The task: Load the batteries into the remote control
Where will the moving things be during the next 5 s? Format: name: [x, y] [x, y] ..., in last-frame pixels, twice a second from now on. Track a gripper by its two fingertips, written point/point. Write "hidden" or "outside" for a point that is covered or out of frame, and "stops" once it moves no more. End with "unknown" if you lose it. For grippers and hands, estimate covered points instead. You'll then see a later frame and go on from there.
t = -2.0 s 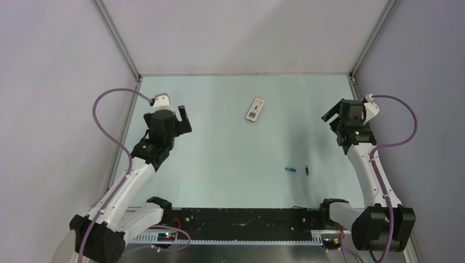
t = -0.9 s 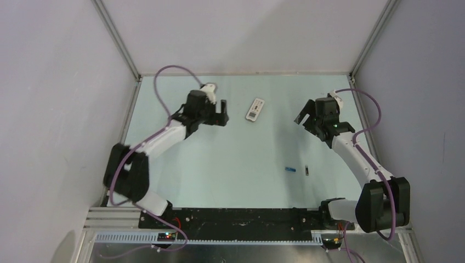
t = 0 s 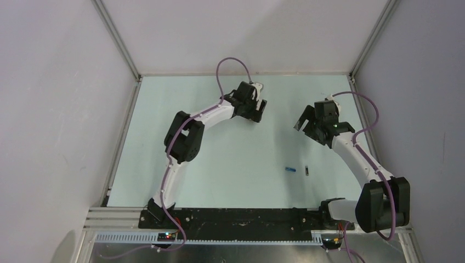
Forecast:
white remote control: [255, 110] [255, 110] [255, 110] [255, 111] [253, 118] [252, 129] [255, 135] [257, 131] [258, 130] [260, 126] [262, 126]
robot's left gripper: [245, 113]/[260, 119] [246, 116]/[259, 120] [246, 116]/[257, 119] [248, 116]/[259, 119] [249, 118]/[257, 121] [243, 135]/[251, 138] [246, 141]/[252, 144] [247, 135]/[253, 139] [246, 134]/[252, 139] [241, 119]/[249, 131] [251, 126]/[253, 143]
robot's right gripper: [297, 127]/[314, 137] [299, 127]/[315, 137] [301, 127]/[317, 138] [302, 128]/[318, 138] [304, 132]/[321, 143] [287, 131]/[302, 141] [259, 122]/[268, 137] [256, 122]/[260, 133] [257, 125]/[258, 130] [255, 122]/[256, 127] [253, 124]/[253, 129]

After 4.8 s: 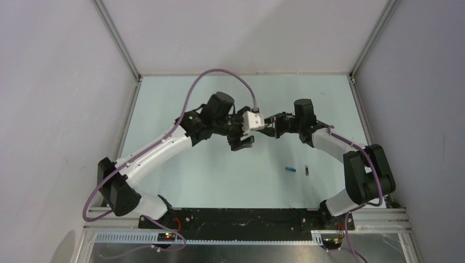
white remote control: [262, 126] hidden hidden hidden [246, 123] [246, 125] [246, 123] [247, 122] stops
robot's left gripper: [249, 127]/[252, 145] [248, 124]/[250, 137] [248, 124]/[249, 130] [244, 123]/[246, 128] [243, 126]/[246, 128] [247, 131]/[248, 132] [246, 127]/[247, 128] [246, 125]/[246, 126] [243, 120]/[244, 121] stops
robot's right gripper: [254, 123]/[254, 128] [252, 124]/[252, 129] [252, 124]/[252, 129] [263, 112]/[264, 134] [262, 113]/[269, 126] [255, 118]/[264, 119] [254, 123]/[258, 122] [253, 121]/[254, 121] [255, 118]/[255, 118] stops

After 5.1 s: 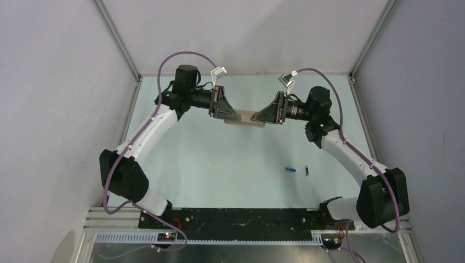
white remote control: [245, 118] [245, 119] [244, 120] [243, 115] [240, 118] [237, 131] [237, 144] [236, 149] stops
small battery cover: [254, 118] [254, 119] [253, 121] [251, 115] [247, 118] [245, 132] [244, 144] [244, 149] stops
robot's left gripper: [240, 118]/[241, 119] [239, 117]/[239, 118] [239, 117]/[239, 117] [238, 113]/[240, 113] [235, 116]/[237, 116] [233, 130]/[235, 130] [231, 142]/[233, 142] [232, 150]/[234, 151] stops
robot's right gripper: [253, 117]/[253, 117] [253, 117]/[253, 117] [253, 113]/[257, 115] [264, 108]/[272, 114] [267, 118]/[277, 123] [255, 132]/[262, 135] [248, 142]/[254, 143] [250, 149]/[255, 150] stops

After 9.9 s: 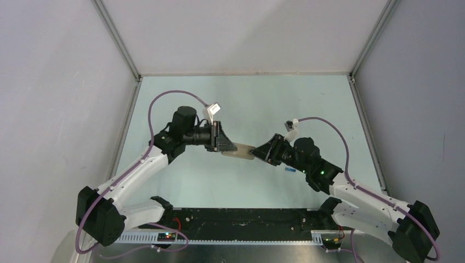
white remote control: [239, 151] [239, 152] [240, 149] [241, 147] [240, 147] [239, 146] [239, 145] [239, 144] [236, 146] [232, 139] [225, 131]
robot's left gripper: [235, 148]/[237, 148] [235, 149]/[237, 149] [237, 145]/[239, 145] [237, 145]/[239, 145] [237, 145]/[239, 144] [236, 144]/[238, 144] [236, 142]/[238, 142] [236, 142]/[238, 142] [234, 143]/[236, 143] [231, 144]/[234, 143] [224, 129]/[227, 129]

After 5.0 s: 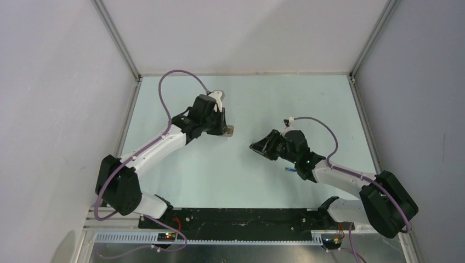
white remote control: [224, 130] [234, 144] [238, 160] [235, 164] [234, 164] [233, 163] [238, 148] [237, 141] [231, 139] [228, 146] [227, 150]
robot's left gripper: [223, 129]/[227, 129] [233, 138]/[236, 139] [236, 158]/[237, 160] [238, 162]/[239, 163] [238, 162]/[239, 163] [236, 160]/[238, 161] [231, 140]/[236, 142] [237, 135]/[241, 135] [233, 132]/[235, 132] [230, 138]/[232, 139] [231, 142]/[233, 144]
robot's right gripper: [251, 145]/[254, 148] [254, 155]/[266, 154] [240, 178]/[254, 158] [240, 175]/[254, 156] [240, 176]/[250, 160] [240, 173]/[248, 161] [236, 158]/[247, 150] [231, 153]/[241, 146] [231, 156]/[249, 147] [279, 155]/[289, 155] [294, 161]/[297, 162]

